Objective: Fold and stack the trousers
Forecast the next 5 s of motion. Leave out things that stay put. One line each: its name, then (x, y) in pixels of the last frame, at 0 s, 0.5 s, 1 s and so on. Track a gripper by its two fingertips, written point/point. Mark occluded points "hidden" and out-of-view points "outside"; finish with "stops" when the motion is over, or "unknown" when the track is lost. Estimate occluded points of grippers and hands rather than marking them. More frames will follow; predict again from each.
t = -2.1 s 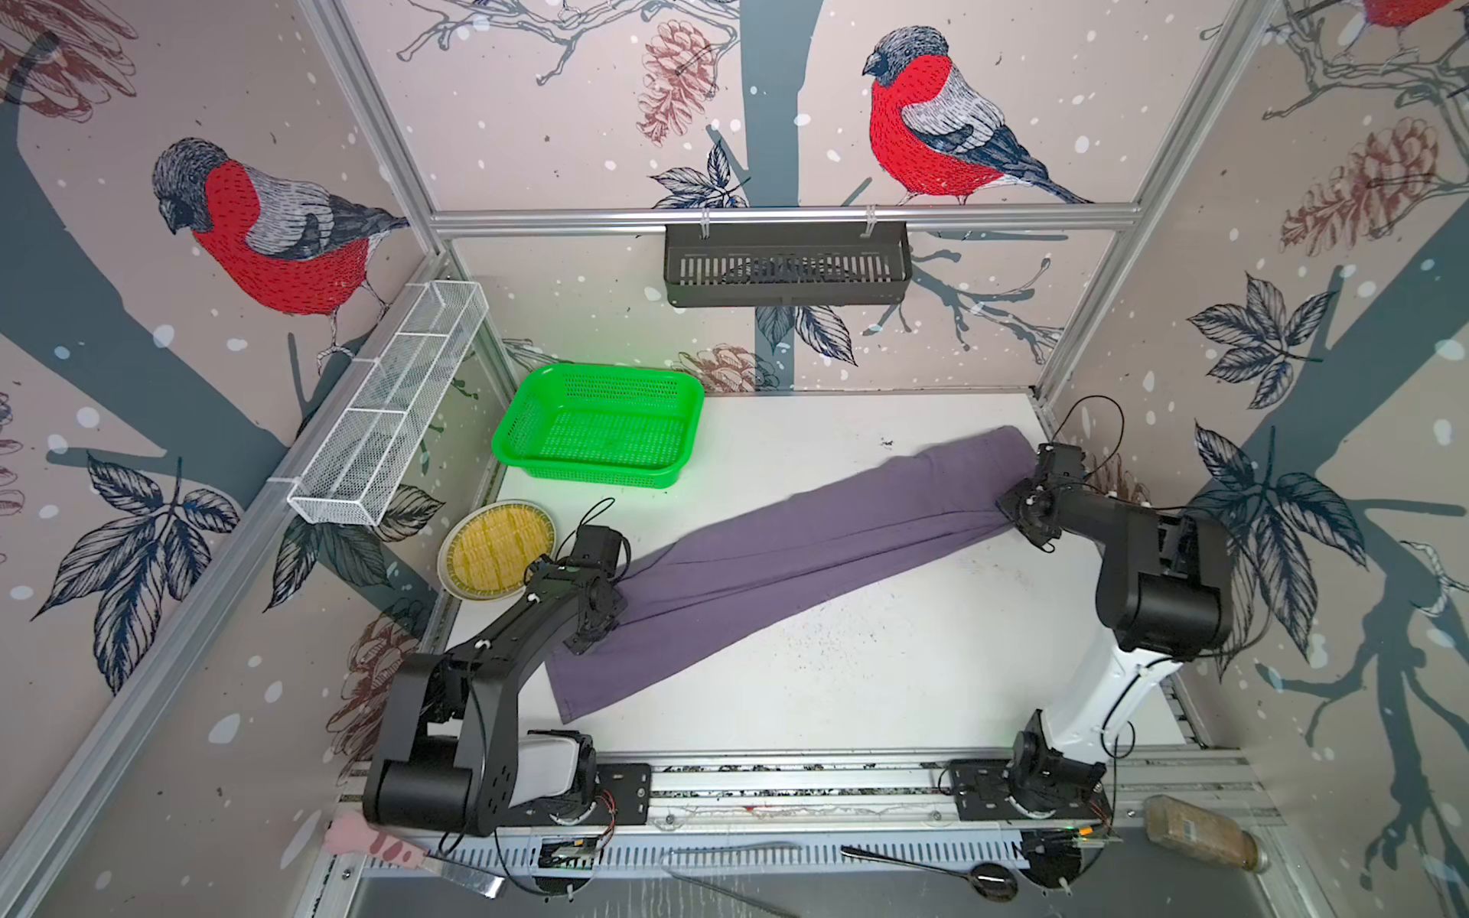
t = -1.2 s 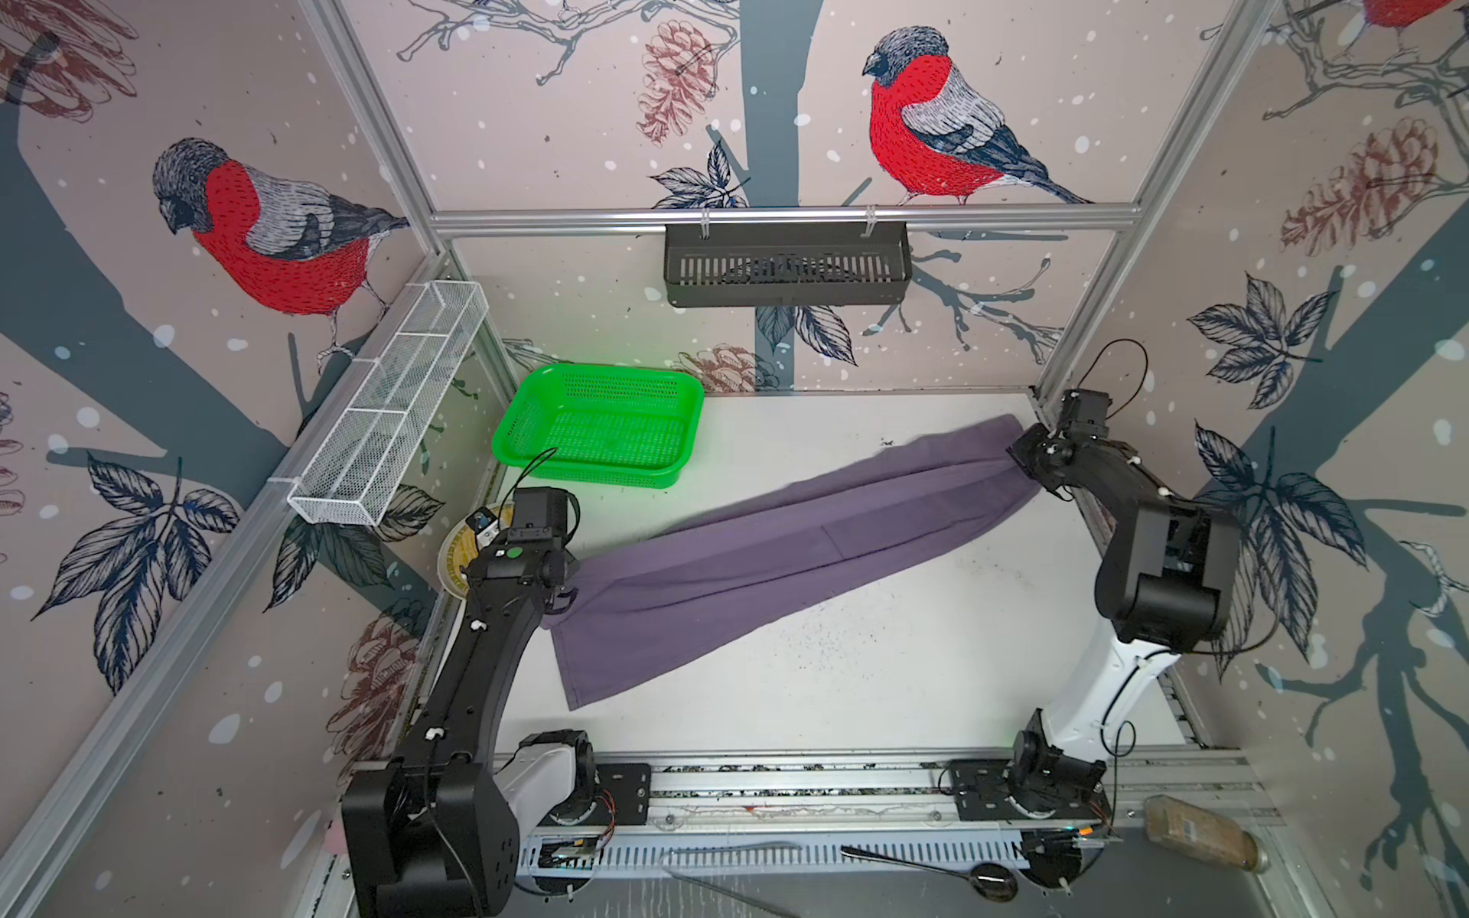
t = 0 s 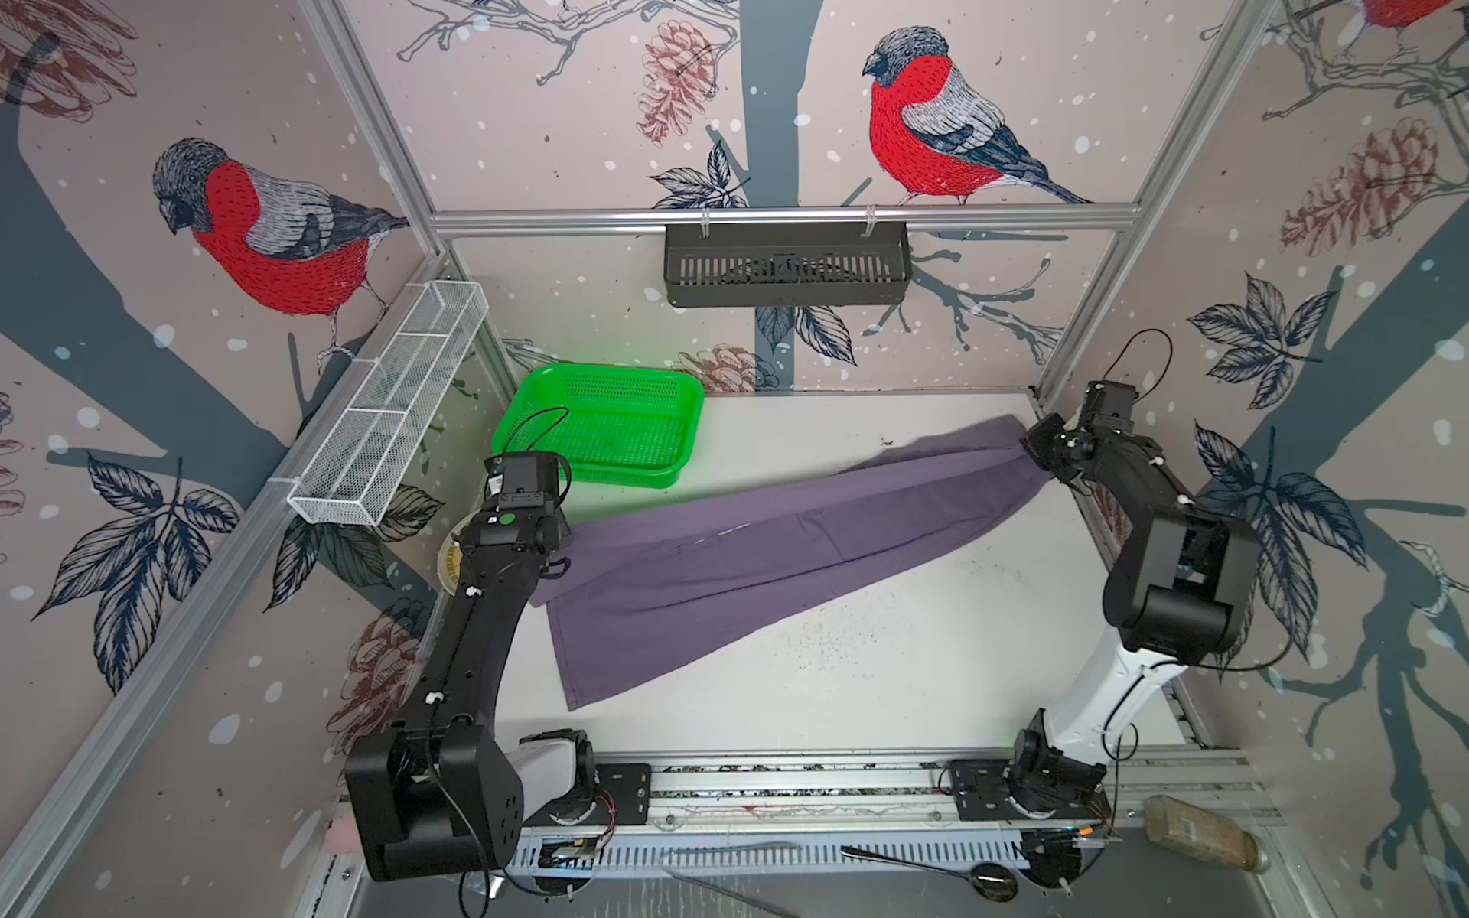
purple trousers: (771, 544) (794, 555) (810, 555) (810, 558) (803, 558) (801, 560) (802, 560) (811, 559) (822, 553) stops
robot's left gripper: (522, 537)/(523, 536) (542, 570)/(544, 569) (555, 627)/(555, 627) (560, 648)/(561, 646) (531, 648)/(551, 617) (579, 614)/(604, 588) (612, 623)/(638, 600) (608, 623)/(643, 597) (579, 622)/(616, 594) (577, 650)/(608, 624) (593, 620)/(596, 618)
robot's right gripper: (1028, 445)/(1029, 446) (1044, 477)/(1045, 479) (1042, 501)/(1045, 504) (1040, 494)/(1053, 509) (1015, 453)/(1038, 473) (881, 500)/(906, 506) (863, 554)/(886, 557) (884, 551)/(912, 557) (899, 541)/(929, 551) (888, 525)/(919, 534) (881, 525)/(911, 533)

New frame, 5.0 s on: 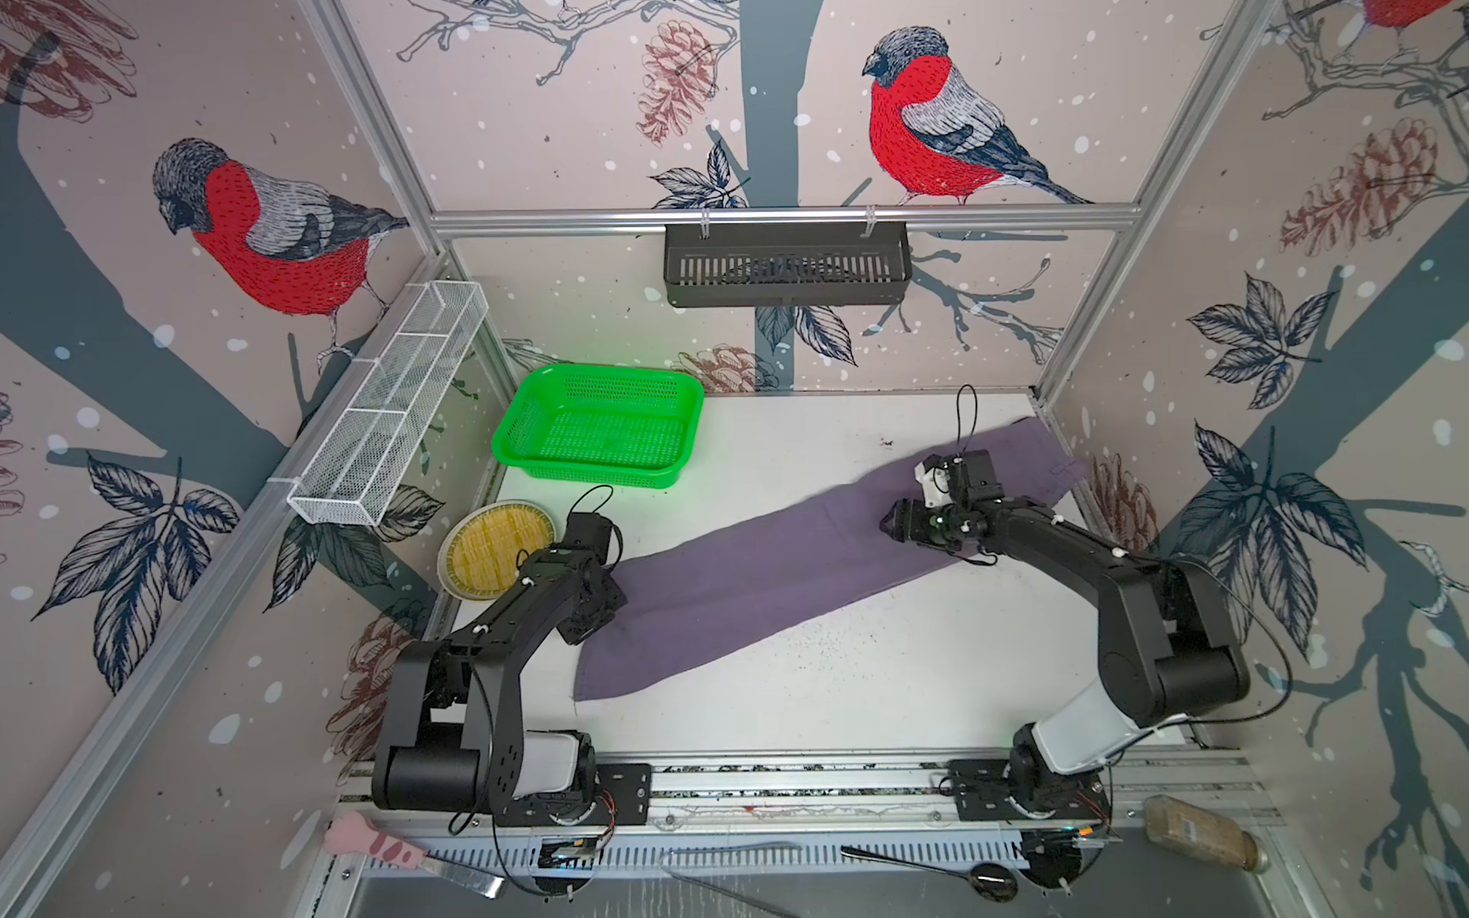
purple trousers: (817, 549) (771, 553) (797, 543) (822, 533) (842, 526) (844, 527) (845, 528) (845, 528) (845, 528) (851, 529) (861, 530)
robot's left gripper: (593, 620)/(596, 618) (519, 587)/(523, 584) (605, 524)/(609, 521) (745, 490)/(748, 487) (788, 495)/(791, 493) (807, 491)/(822, 481) (803, 478)/(834, 469) (694, 548)/(729, 537) (682, 559)/(714, 548) stops
robot's right gripper: (881, 525)/(911, 533) (868, 519)/(898, 526) (866, 513)/(896, 520) (890, 508)/(919, 518) (907, 499)/(935, 511) (909, 498)/(937, 510) (897, 499)/(925, 509) (813, 520)/(845, 515) (802, 553)/(833, 538) (860, 541)/(869, 538) (871, 547)/(877, 548)

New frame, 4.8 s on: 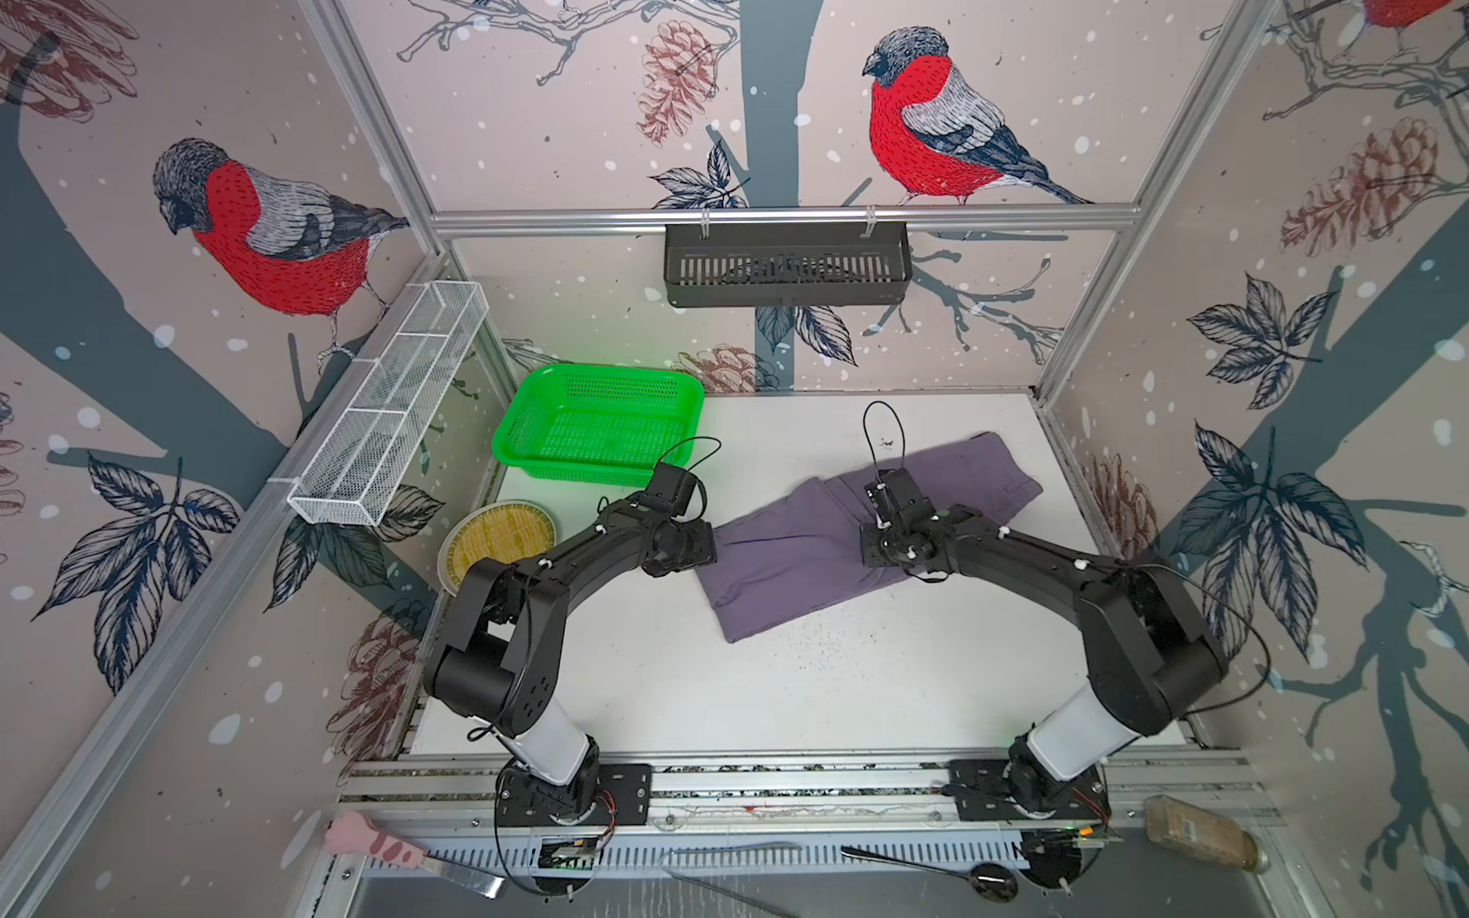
robot's left gripper: (680, 560)/(713, 551) (686, 558)/(717, 551) (684, 549)/(715, 543) (679, 547)/(710, 542) (676, 552)/(708, 547) (675, 548)/(708, 544) (678, 550)/(711, 545) (689, 550)/(716, 546) (700, 552)/(718, 550) (710, 549)/(717, 548) (713, 546)/(715, 546)
robot's right gripper: (873, 546)/(879, 546) (886, 551)/(893, 552) (893, 518)/(922, 521) (827, 495)/(852, 490) (818, 507)/(834, 503) (828, 488)/(832, 486) (846, 484)/(855, 483) (855, 481)/(882, 478) (875, 567)/(903, 568) (871, 570)/(887, 572) (891, 559)/(892, 559)

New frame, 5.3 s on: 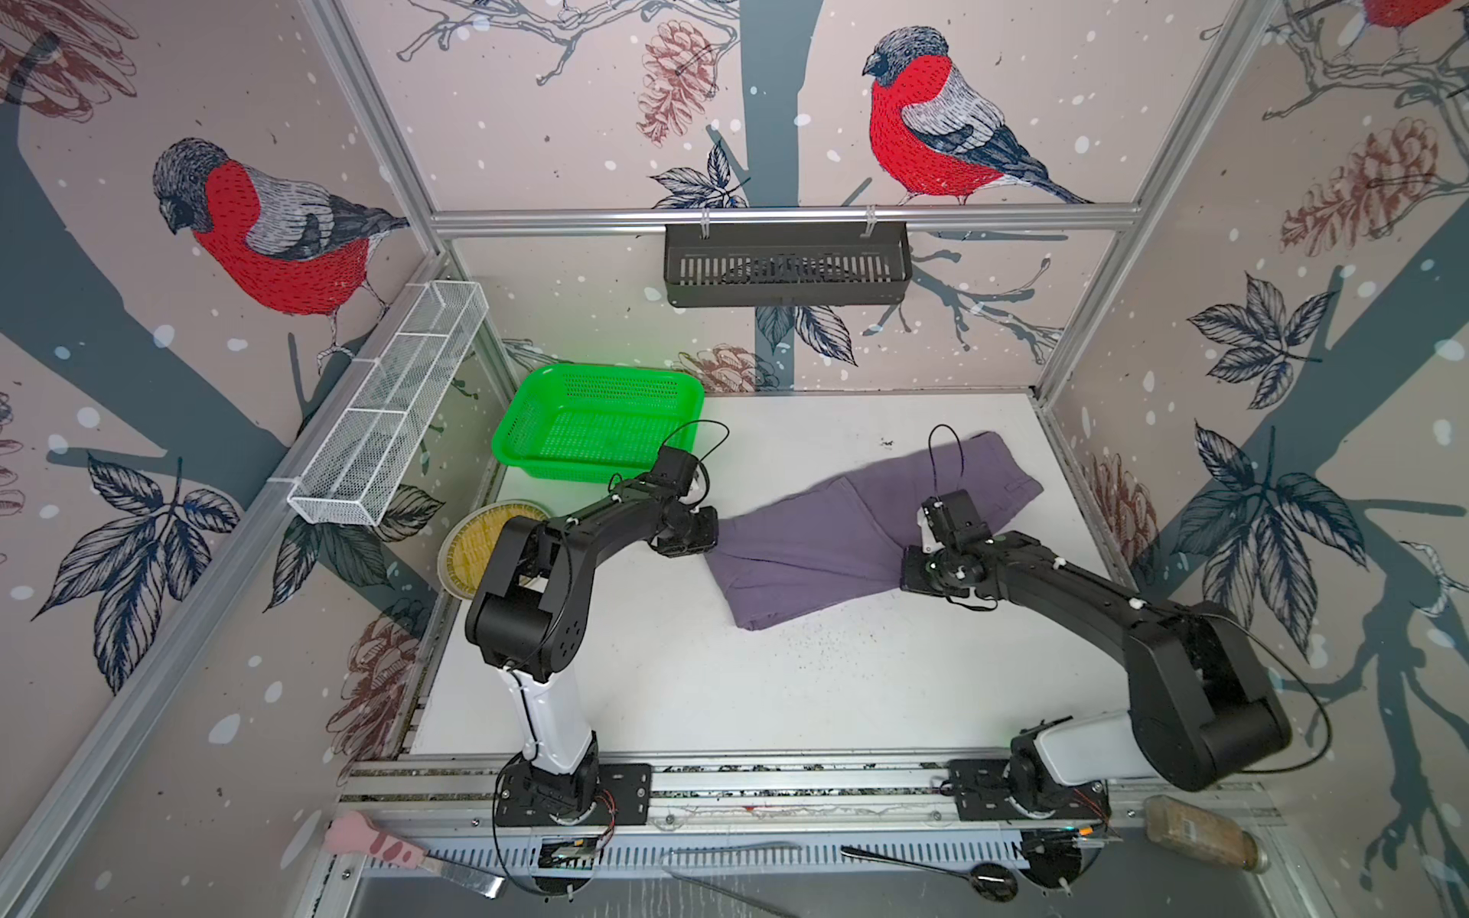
robot's left gripper: (711, 543)/(712, 543) (714, 541)/(715, 541) (717, 543)/(718, 542) (713, 547)/(715, 547) (711, 549)/(713, 549) (709, 547)/(710, 547) (708, 545)/(710, 545) (700, 544)/(709, 542) (691, 586)/(720, 578) (719, 610)/(732, 603) (722, 587)/(724, 586)
robot's right gripper: (908, 577)/(909, 577) (858, 547)/(888, 543) (749, 623)/(772, 596) (735, 623)/(749, 603) (742, 626)/(748, 617) (749, 629)/(751, 627) (747, 645)/(756, 631) (794, 545)/(824, 527) (842, 518)/(875, 506) (866, 504)/(899, 496) (881, 497)/(915, 491)

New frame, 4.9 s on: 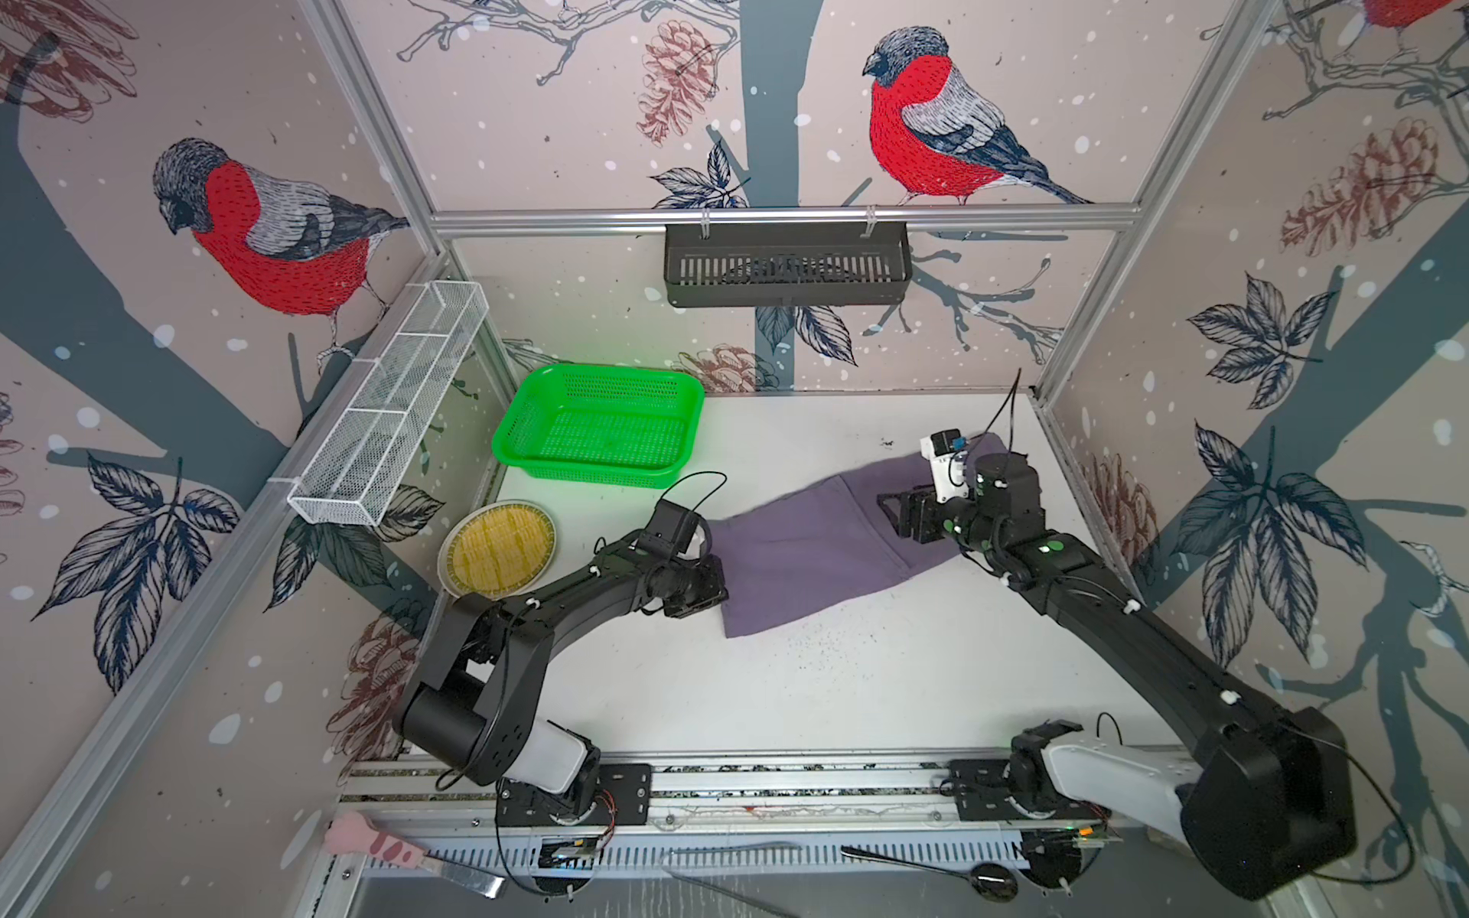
purple trousers: (861, 530) (819, 542) (760, 546) (792, 536) (815, 528) (826, 533) (833, 536) stops
robot's left gripper: (726, 596)/(728, 595) (659, 584)/(661, 584) (605, 540)/(607, 539) (707, 484)/(709, 484) (825, 464)/(827, 464) (870, 477)/(872, 477) (898, 501)/(900, 501) (893, 487)/(922, 487) (794, 524)/(823, 526) (773, 557)/(800, 558) (769, 577)/(795, 577)
robot's right gripper: (879, 498)/(913, 491) (888, 491)/(924, 487) (904, 507)/(939, 509) (913, 524)/(937, 530) (917, 525)/(933, 530) (917, 524)/(931, 529) (916, 520)/(933, 526) (928, 485)/(949, 494) (888, 509)/(919, 511) (899, 538)/(928, 538) (925, 523)/(927, 523)

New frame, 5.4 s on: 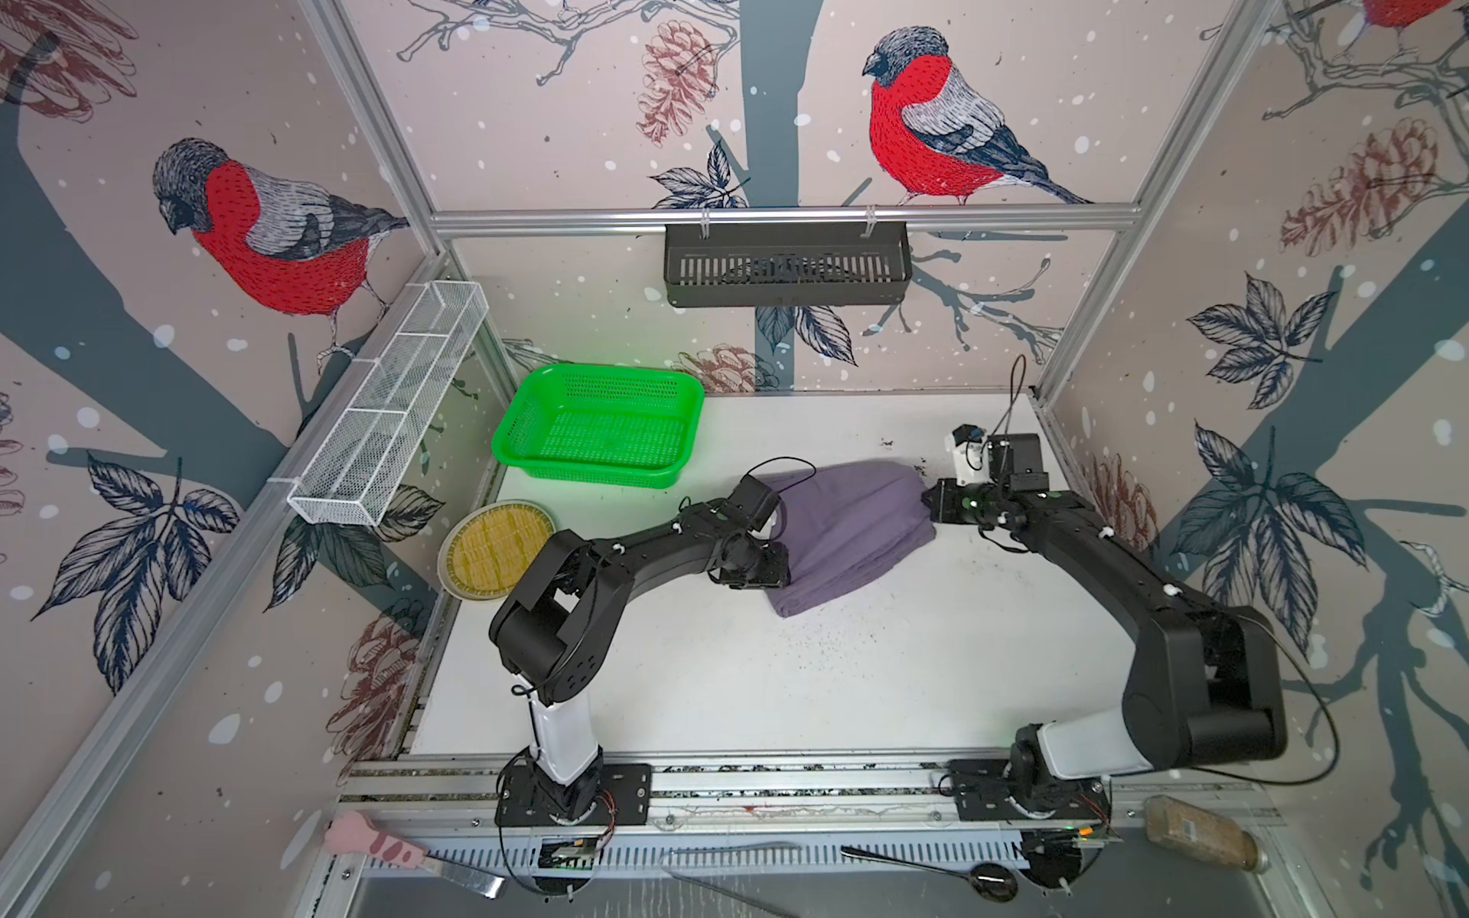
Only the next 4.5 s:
purple trousers: (840, 530) (840, 530) (840, 530) (840, 530) (840, 534) (845, 527) (888, 489) (950, 446) (965, 435) (966, 434)
robot's left gripper: (764, 581)/(789, 581) (764, 577)/(788, 578) (791, 572)/(813, 573) (796, 607)/(811, 608) (790, 575)/(815, 576) (720, 550)/(756, 549) (698, 543)/(738, 541) (689, 539)/(735, 538) (678, 517)/(730, 516) (599, 521)/(654, 513)
robot's right gripper: (922, 498)/(924, 498) (929, 517)/(946, 520) (881, 483)/(905, 483) (875, 487)/(898, 487) (860, 473)/(892, 467) (842, 526)/(885, 512) (900, 481)/(945, 478) (969, 443)/(1014, 444) (982, 427)/(1027, 428) (971, 426)/(1025, 431)

